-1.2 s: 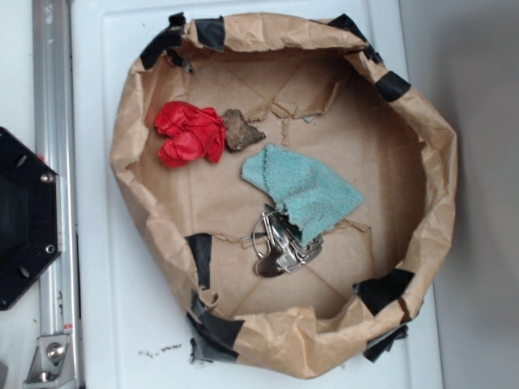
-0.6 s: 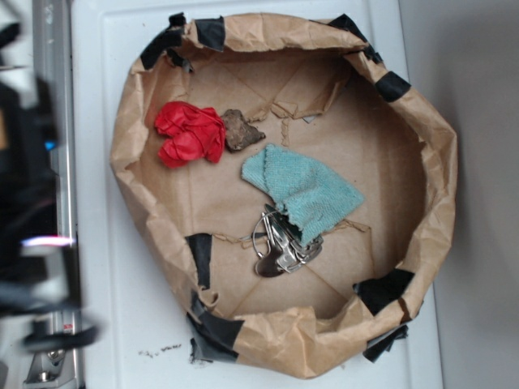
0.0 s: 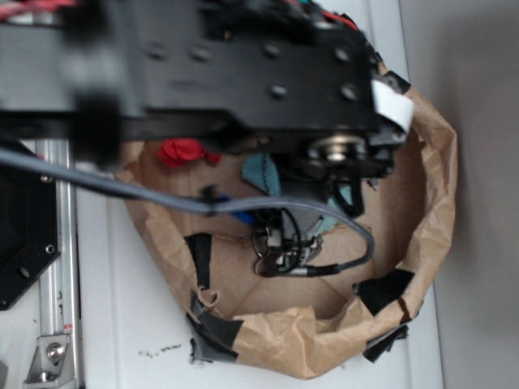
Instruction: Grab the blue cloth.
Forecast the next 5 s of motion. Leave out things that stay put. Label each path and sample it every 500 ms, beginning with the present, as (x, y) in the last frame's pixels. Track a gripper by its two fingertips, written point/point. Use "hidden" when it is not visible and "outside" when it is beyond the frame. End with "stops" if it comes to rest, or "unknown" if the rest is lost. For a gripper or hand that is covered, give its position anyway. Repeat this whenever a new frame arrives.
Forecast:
blue cloth: (302, 192) (302, 192) (306, 173) (303, 134) (323, 154) (322, 189) (302, 202) (294, 204) (298, 203) (305, 200) (313, 197)
bunch of metal keys: (285, 242) (289, 242) (290, 218) (285, 183) (305, 214) (309, 242) (254, 214) (227, 198) stops
black robot gripper: (285, 229)/(294, 130) (303, 220)/(308, 169) (304, 189)/(307, 165) (289, 148)/(291, 126) (308, 166)/(311, 144) (312, 198)/(320, 175) (315, 207)/(318, 131) (310, 226)/(325, 130) (304, 237)/(331, 158) (308, 223)/(328, 169) (313, 208)/(324, 179)

